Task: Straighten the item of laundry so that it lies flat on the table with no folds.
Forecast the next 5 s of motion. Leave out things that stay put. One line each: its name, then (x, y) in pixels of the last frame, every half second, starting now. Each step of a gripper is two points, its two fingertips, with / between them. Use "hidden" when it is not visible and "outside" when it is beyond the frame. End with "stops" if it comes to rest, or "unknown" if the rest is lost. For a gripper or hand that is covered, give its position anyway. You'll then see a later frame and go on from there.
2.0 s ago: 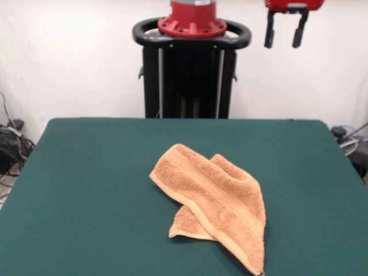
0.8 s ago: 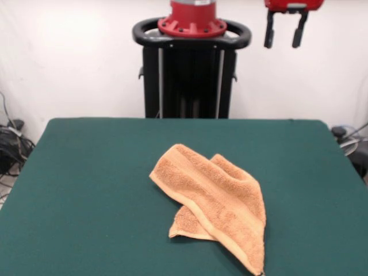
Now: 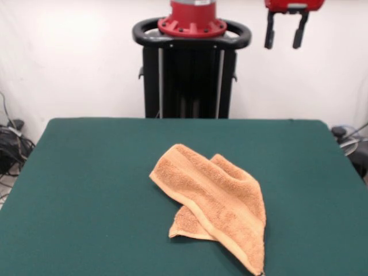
robot gripper: (268, 48)/(296, 48) (243, 39)/(274, 40) (203, 38)/(233, 39) (189, 46)/(219, 48) (194, 64)/(222, 66) (199, 71)/(226, 72) (222, 38)/(251, 39) (238, 19)/(266, 19) (211, 31)/(241, 32) (196, 50)/(224, 53) (190, 67)/(217, 68)

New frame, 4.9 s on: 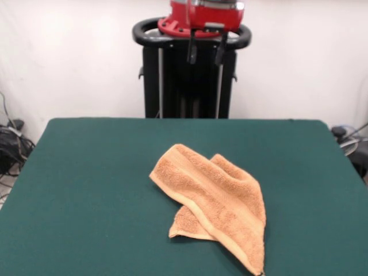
robot gripper: (191, 63)/(219, 64) (185, 82)/(211, 83) (181, 96)/(206, 98) (183, 105)/(206, 105) (183, 115)/(206, 115) (178, 125)/(202, 125) (169, 135)/(194, 135) (161, 148)/(187, 148) (161, 155)/(187, 154) (153, 154)/(178, 154) (144, 150)/(170, 151)

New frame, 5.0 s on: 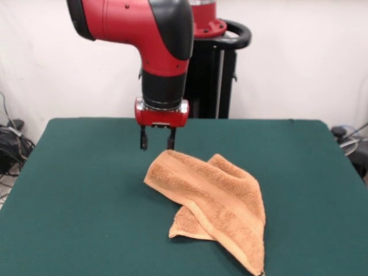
robot gripper: (144, 150)/(170, 151) (140, 141)/(168, 142) (140, 137)/(169, 139) (150, 142)/(178, 143) (164, 154)/(192, 153) (171, 163)/(198, 162) (172, 167)/(198, 165) (169, 169)/(195, 166) (174, 169)/(187, 168) stops

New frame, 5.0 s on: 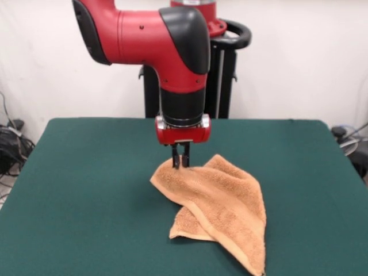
orange towel: (216, 206) (213, 202) (189, 183) (170, 153) (147, 104) (125, 63) (99, 70) (71, 83) (89, 93) (84, 122) (94, 123)
robot gripper: (176, 168)/(186, 167) (169, 158)/(179, 156) (156, 122)/(167, 122) (146, 72)/(157, 73) (132, 17)/(144, 18) outside outside outside (59, 8)/(74, 10) (51, 33)/(66, 36) (70, 34)/(85, 36)

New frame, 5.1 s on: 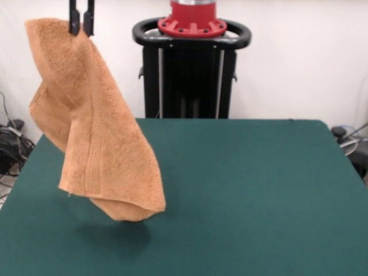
orange towel: (97, 123) (109, 72) (89, 69) (89, 74) (88, 110) (93, 122) (101, 147) (116, 158) (130, 162) (130, 158) (130, 144)
robot gripper: (74, 34)/(89, 36) outside outside outside outside (63, 29)/(79, 30) (75, 50)/(91, 52) (89, 63)/(104, 64) (106, 68)/(120, 70) (107, 66)/(120, 67) (109, 57)/(122, 58)

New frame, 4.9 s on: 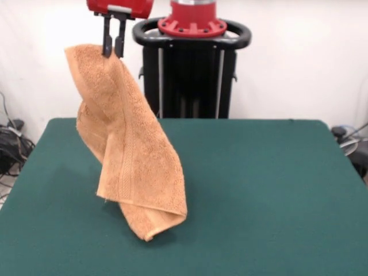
orange towel: (128, 144) (140, 144) (158, 149) (171, 147) (179, 148) (185, 157) (188, 158) (196, 150) (200, 146) (200, 155) (200, 158)
robot gripper: (106, 56)/(119, 57) (121, 57)/(132, 59) (154, 68)/(164, 69) (174, 69)/(184, 69) (186, 72)/(195, 72) (195, 90)/(204, 91) (207, 93)/(215, 93) (218, 89)/(227, 89) (223, 89)/(232, 89) (218, 89)/(237, 90) (212, 86)/(234, 88)

